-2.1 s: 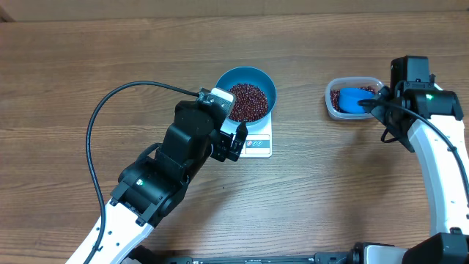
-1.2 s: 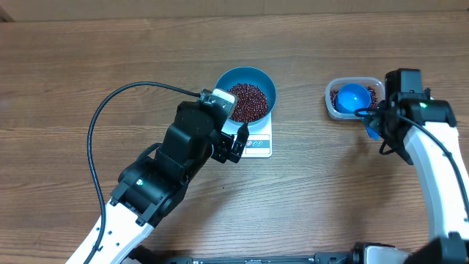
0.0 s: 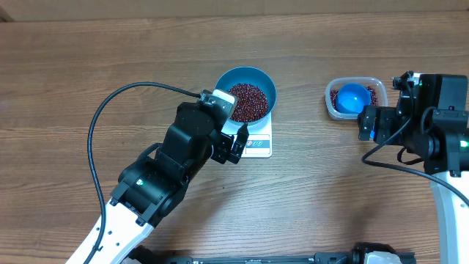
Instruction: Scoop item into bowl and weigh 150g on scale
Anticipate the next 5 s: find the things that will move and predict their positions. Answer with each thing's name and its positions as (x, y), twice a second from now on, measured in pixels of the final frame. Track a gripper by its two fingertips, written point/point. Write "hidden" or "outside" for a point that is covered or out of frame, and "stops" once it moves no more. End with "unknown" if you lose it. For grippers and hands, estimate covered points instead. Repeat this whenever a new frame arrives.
robot's left gripper: (206, 107)/(245, 125) (206, 107)/(245, 125) (206, 107)/(245, 125) (206, 107)/(245, 125) (215, 115)/(250, 132) (217, 128)/(248, 144) (217, 128)/(248, 144) (205, 128)/(239, 132) (204, 121)/(238, 122) (210, 114)/(244, 119) (209, 124)/(243, 129)

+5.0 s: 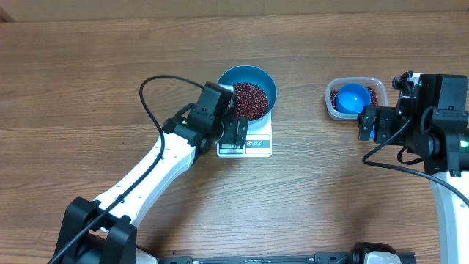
robot's left gripper: (209, 124)/(243, 129) (216, 139)/(250, 146) (216, 139)/(250, 145) (216, 139)/(250, 145) (216, 139)/(250, 145) (214, 125)/(248, 135) (169, 135)/(206, 144) (142, 140)/(181, 149) (143, 151)/(181, 160) stops

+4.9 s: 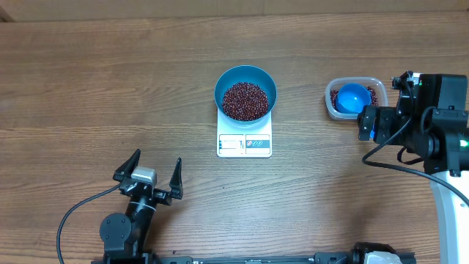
robot's right gripper: (361, 119)/(405, 122) (361, 119)/(405, 122) (361, 119)/(405, 122) (361, 86)/(405, 88) (337, 107)/(376, 102) (330, 143)/(369, 134) (330, 152)/(369, 142) stops

